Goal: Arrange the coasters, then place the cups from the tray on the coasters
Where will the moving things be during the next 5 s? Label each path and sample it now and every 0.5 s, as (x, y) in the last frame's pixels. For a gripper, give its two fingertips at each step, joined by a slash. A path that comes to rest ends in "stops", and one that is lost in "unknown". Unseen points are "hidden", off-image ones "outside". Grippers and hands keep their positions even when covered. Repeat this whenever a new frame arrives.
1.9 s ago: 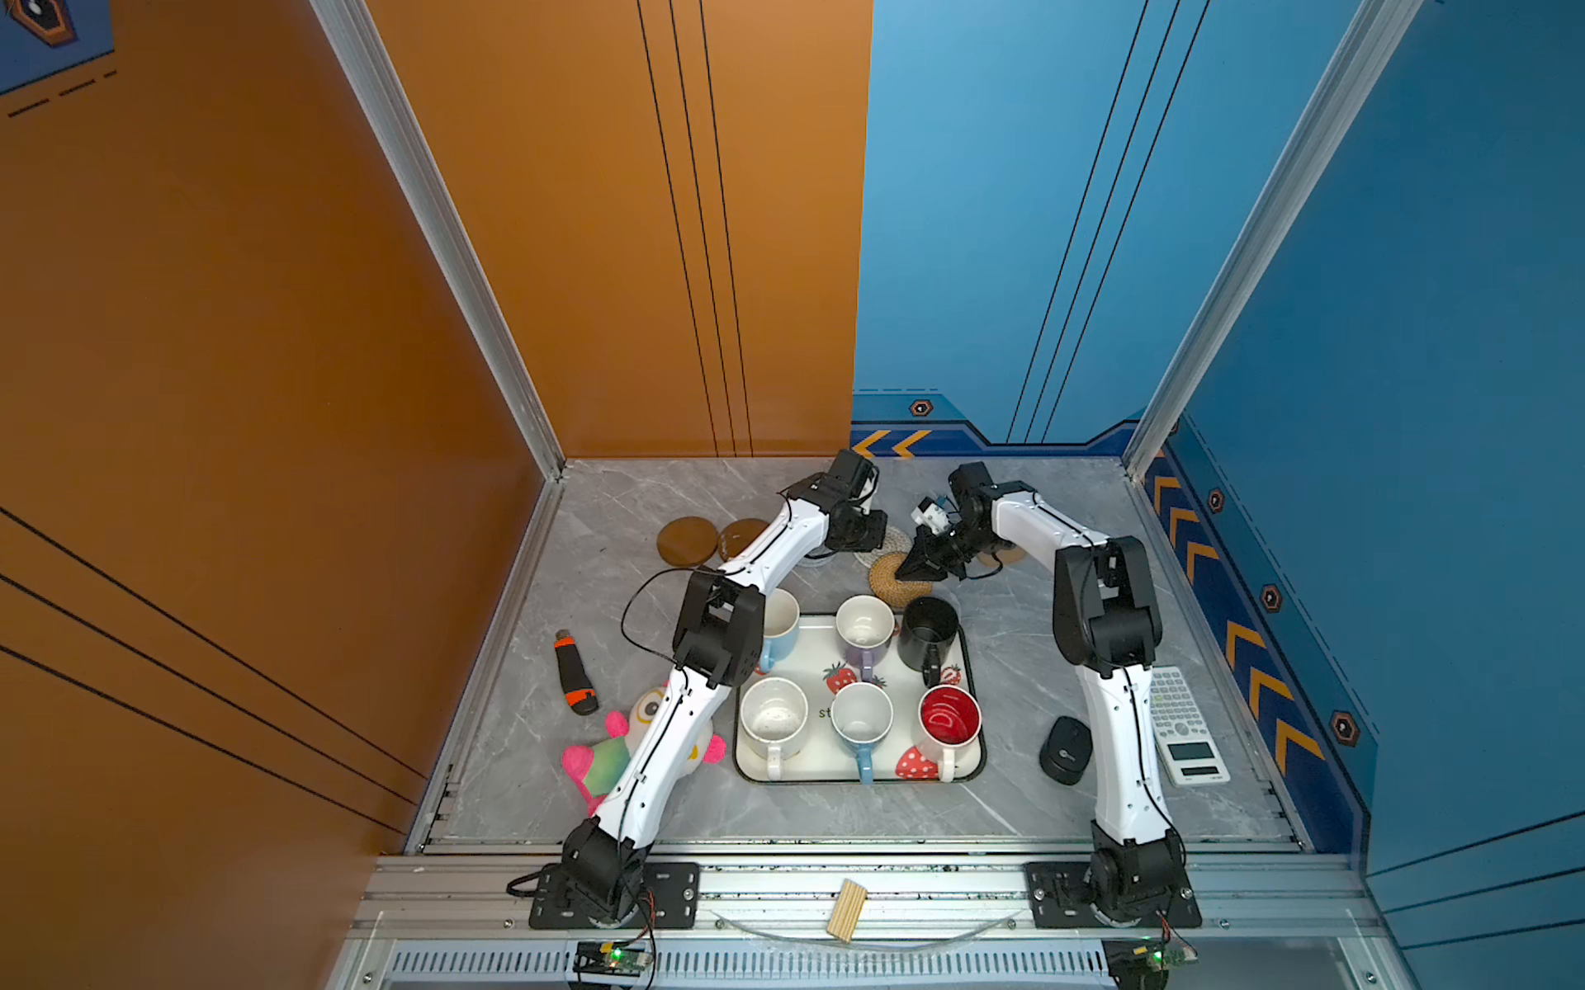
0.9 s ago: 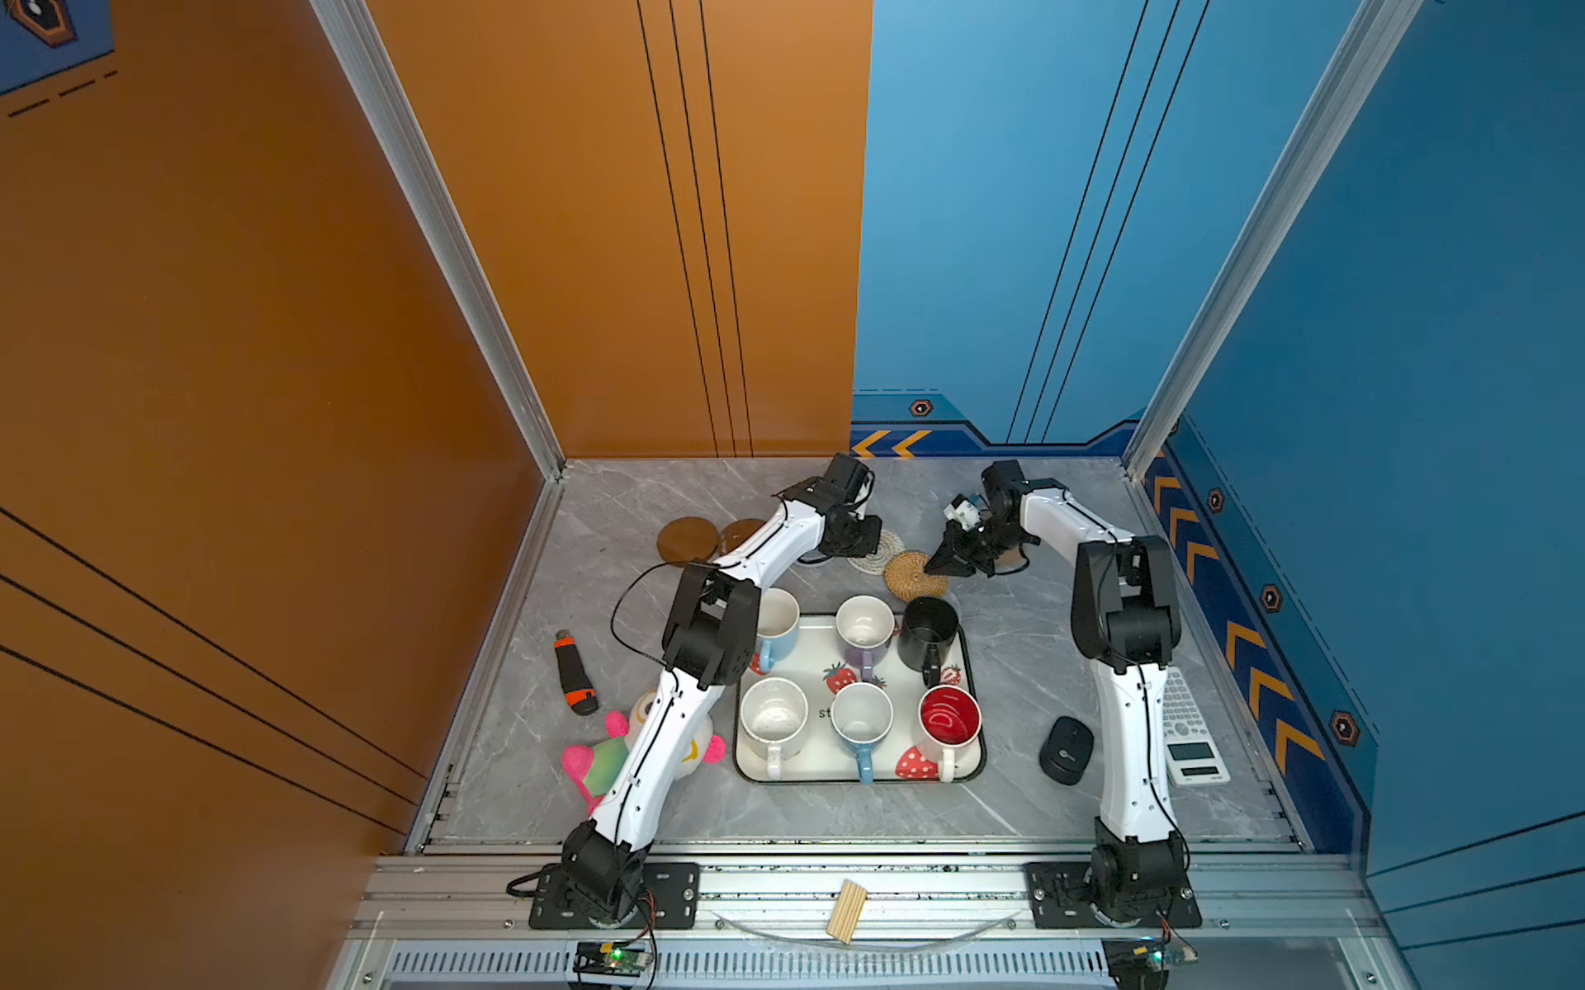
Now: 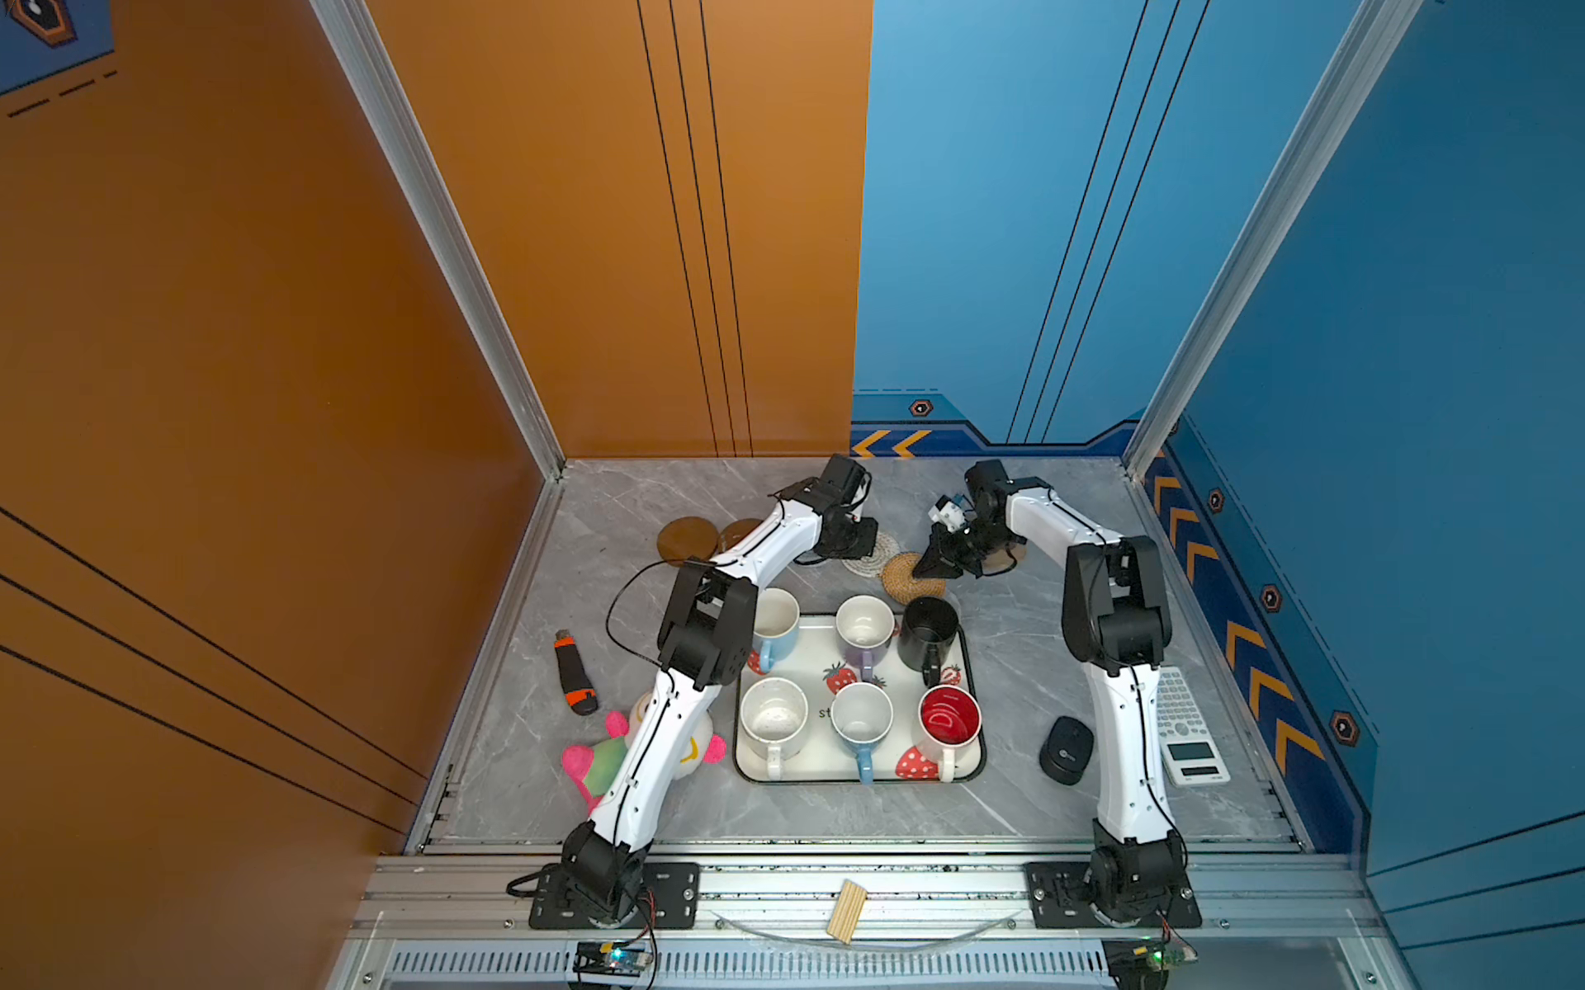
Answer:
tan woven coaster: (914, 577) (916, 577) (934, 567) (931, 552) stops
robot's left gripper: (864, 550)/(865, 550) (864, 551)/(864, 551) (862, 551)/(863, 551) (861, 550)/(862, 550) (857, 542)/(858, 542) (859, 534)/(859, 534) (861, 529)/(862, 529) (866, 491)/(867, 491) (839, 522)/(840, 522) stops
robot's right gripper: (916, 573)/(917, 574) (921, 580)/(922, 580) (936, 565)/(938, 566) (932, 550)/(933, 551) (932, 547)/(933, 548) (932, 548)/(932, 548) (932, 545)/(935, 547) (884, 538)/(888, 540) (865, 557)/(866, 557) (868, 550)/(869, 550) (872, 543)/(873, 544)

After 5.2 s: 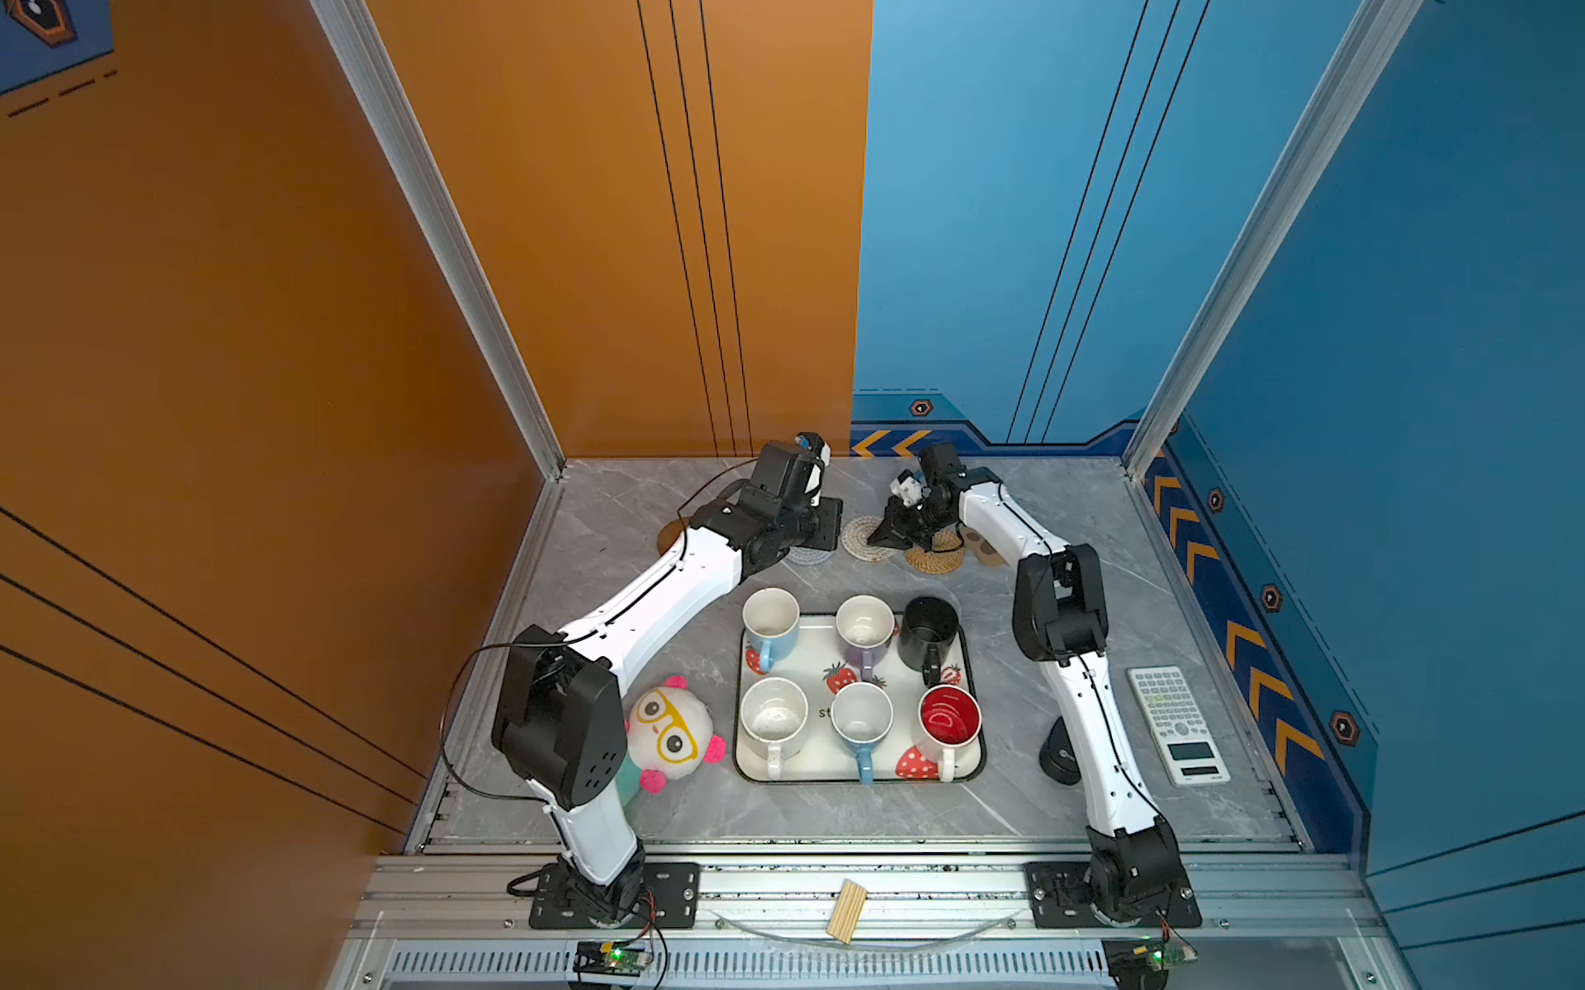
robot's left gripper: (833, 518)/(834, 518) (837, 516)/(837, 516) (842, 516)/(843, 516) (842, 515)/(843, 515) (841, 514)/(842, 515) (840, 512)/(841, 512) (839, 511)/(841, 511) (835, 506)/(837, 506) (816, 515)/(821, 516) (789, 527)/(803, 530) (766, 536)/(803, 544)
robot's right gripper: (871, 541)/(872, 542) (874, 531)/(879, 534) (918, 499)/(921, 501) (937, 540)/(938, 540) (938, 553)/(939, 554) (936, 544)/(937, 545) (934, 540)/(935, 540) (934, 537)/(934, 537) (948, 501)/(949, 502) (933, 535)/(953, 542) (951, 584)/(993, 587)

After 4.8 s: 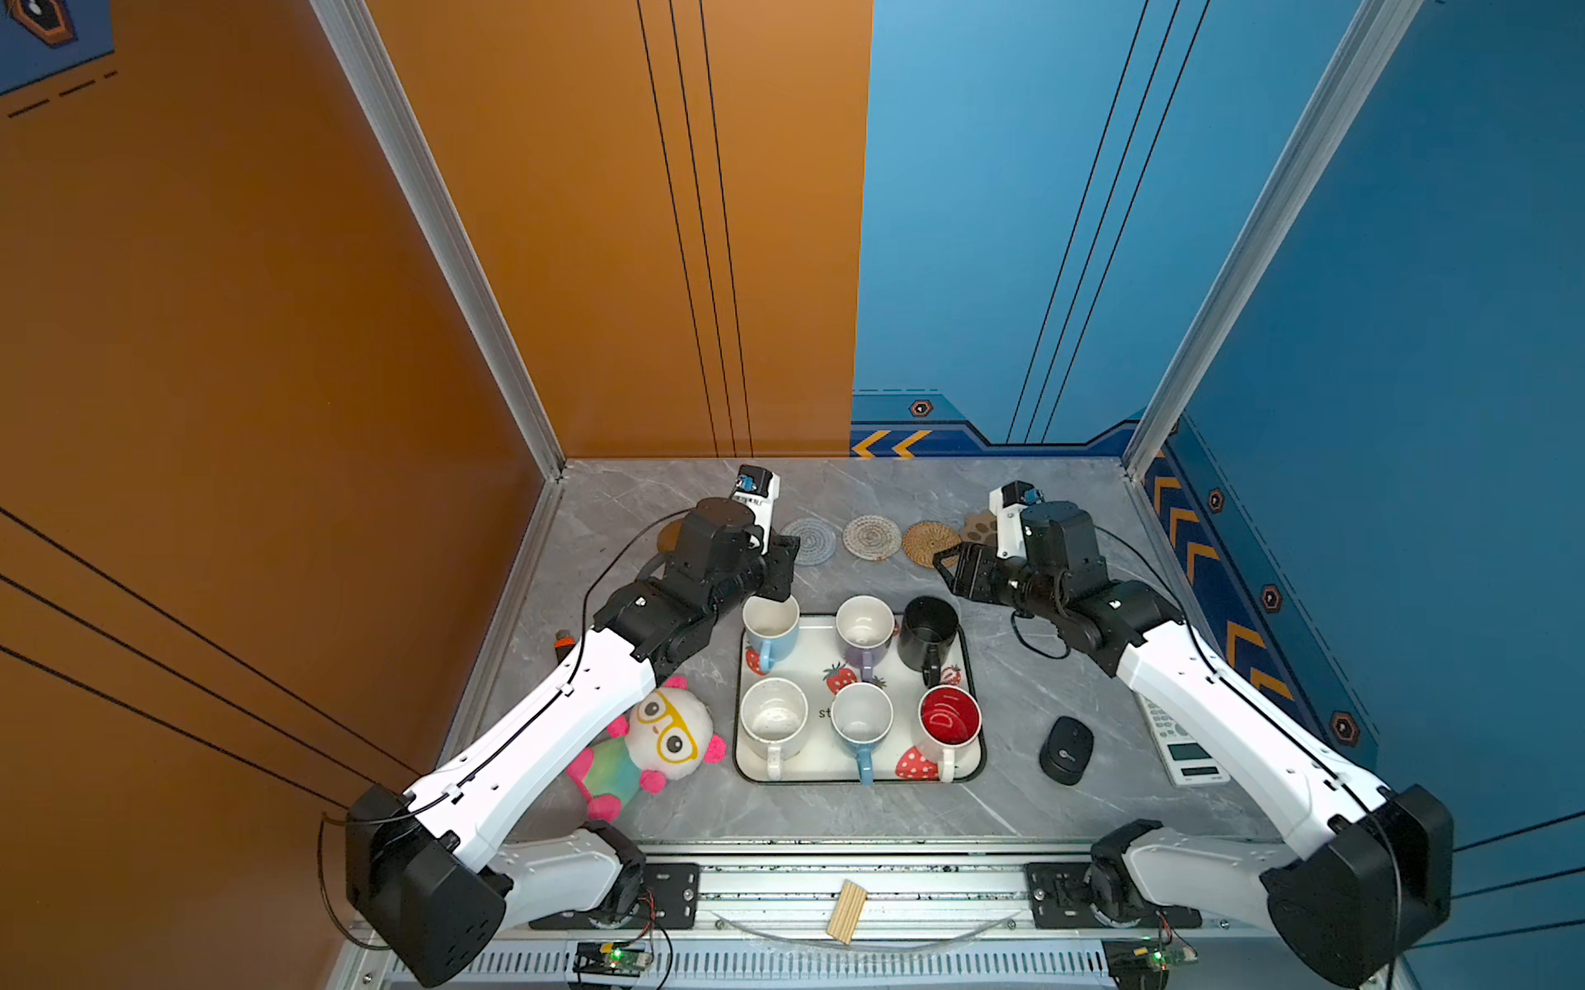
robot's left gripper: (774, 537)/(800, 543) (764, 535)/(805, 544) (741, 549)/(785, 554) (736, 554)/(783, 558) (735, 556)/(790, 561) (736, 555)/(797, 561) (735, 555)/(800, 562) (734, 557)/(800, 564) (719, 578)/(785, 589) stops
robot's right gripper: (937, 559)/(971, 565) (967, 606)/(1015, 607) (937, 627)/(992, 620) (936, 637)/(992, 629) (941, 651)/(998, 644) (937, 655)/(995, 648) (936, 658)/(993, 652) (938, 658)/(995, 653) (936, 667)/(993, 662) (926, 667)/(977, 662) (926, 664)/(956, 661)

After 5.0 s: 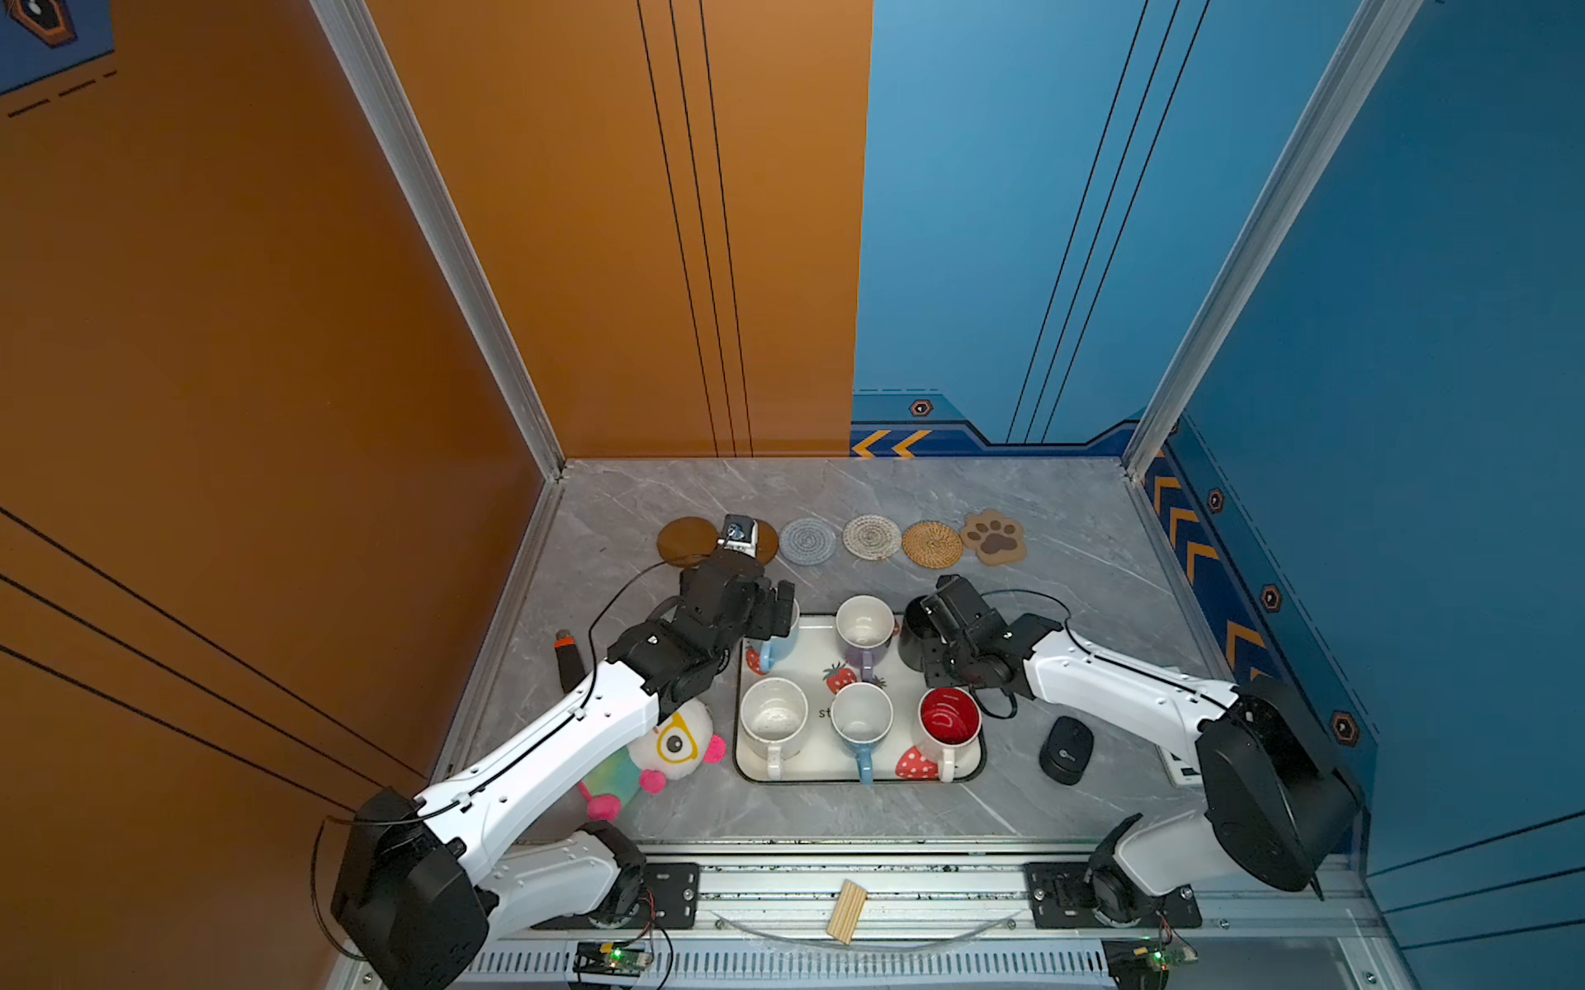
black mug: (926, 634) (928, 632) (930, 630) (931, 629) (933, 617) (943, 594) (960, 562) (981, 527) (989, 503) (1000, 505) (1001, 513)
robot's right gripper: (925, 664)/(955, 661) (930, 664)/(941, 663) (932, 663)/(939, 662) (936, 661)/(944, 660) (938, 649)/(946, 648) (946, 633)/(954, 632) (962, 603)/(970, 602) (984, 556)/(991, 556) (986, 523)/(994, 523) (1000, 527)/(1008, 527) (1001, 535)/(1008, 535)

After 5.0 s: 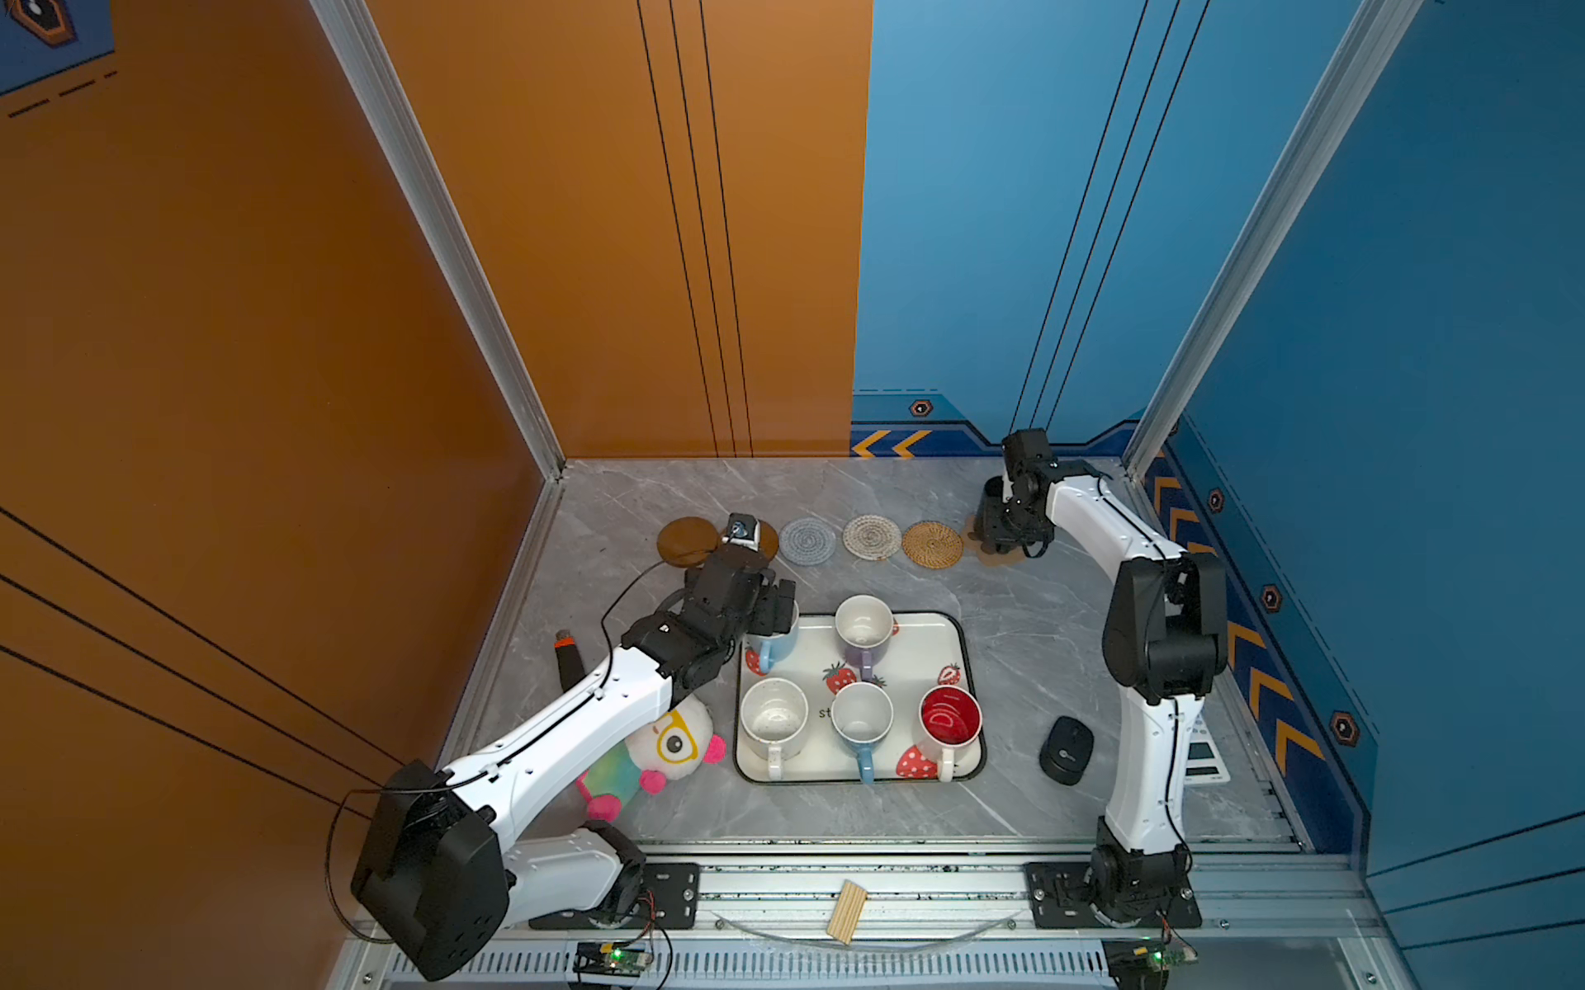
robot's left gripper: (720, 577)/(783, 586) (720, 577)/(783, 586) (720, 577)/(784, 586) (719, 576)/(783, 584) (713, 576)/(778, 584) (713, 582)/(780, 592) (729, 593)/(794, 608) (727, 610)/(790, 629) (731, 629)/(788, 649) (743, 650)/(785, 663) (749, 651)/(783, 659)
robot's right gripper: (1001, 534)/(1008, 535) (1001, 541)/(1009, 542) (1001, 542)/(1008, 542) (988, 546)/(1018, 550) (1001, 521)/(1046, 529) (921, 533)/(966, 540) (896, 547)/(938, 555) stops

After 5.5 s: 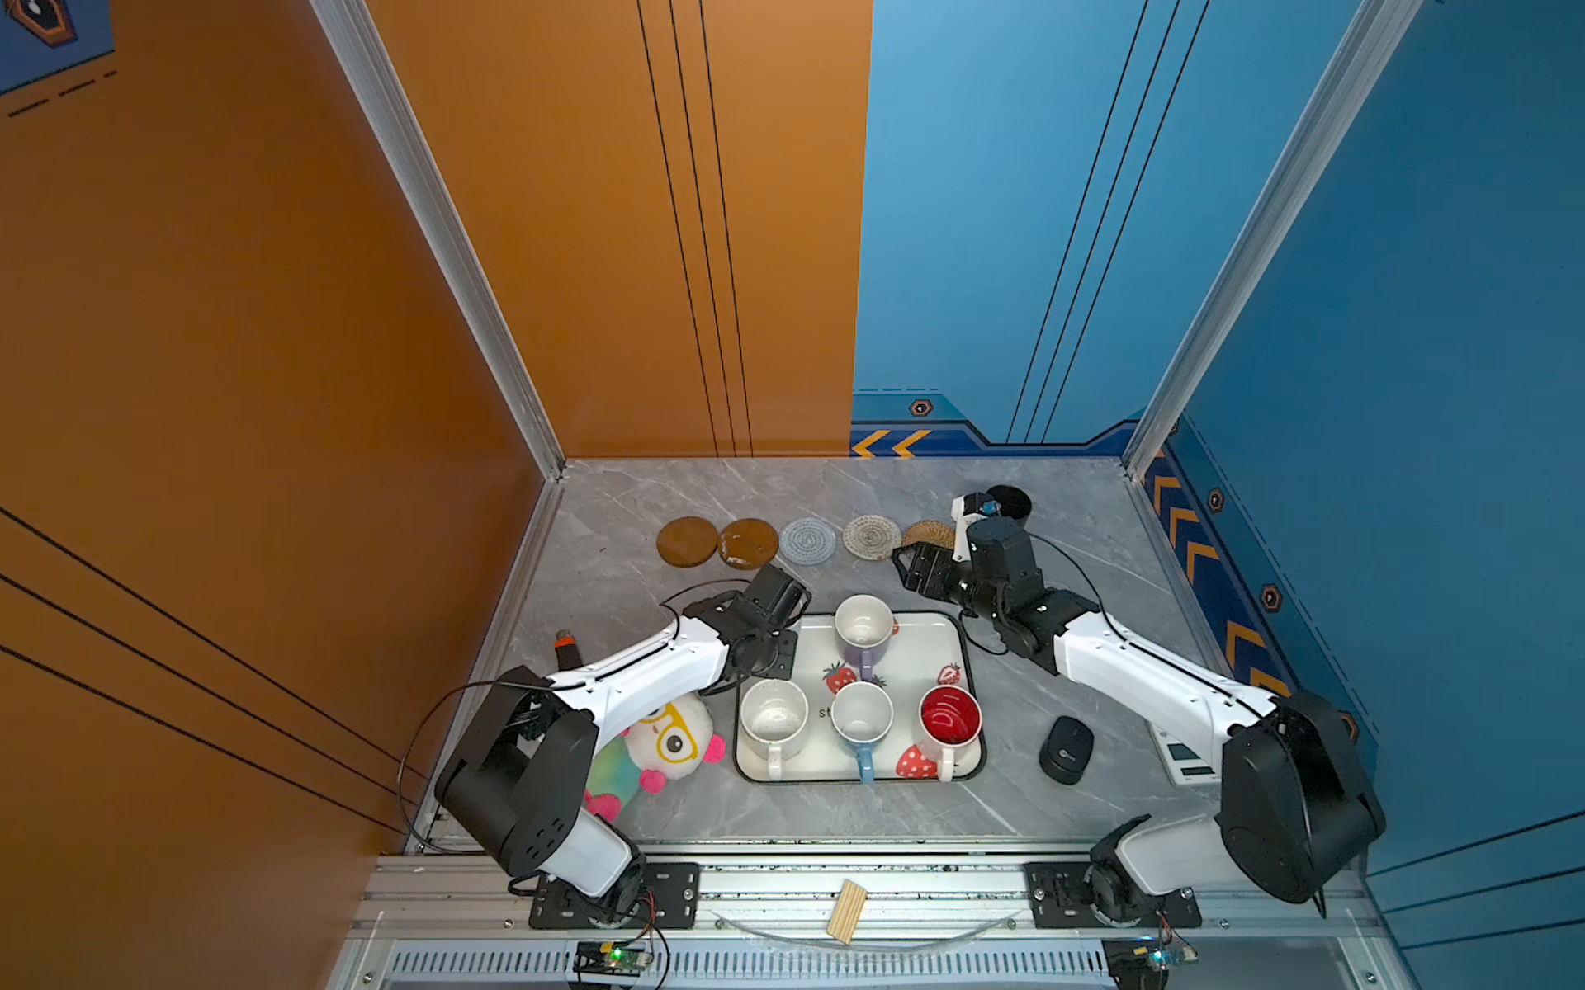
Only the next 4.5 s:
robot's left gripper: (765, 654)/(773, 656) (763, 655)/(771, 656) (752, 625)/(760, 626) (709, 574)/(717, 573) (695, 541)/(702, 540) (682, 538)/(689, 536) (683, 546)/(690, 544) (684, 544)/(691, 542) (681, 544)/(695, 540) (671, 545)/(701, 538)

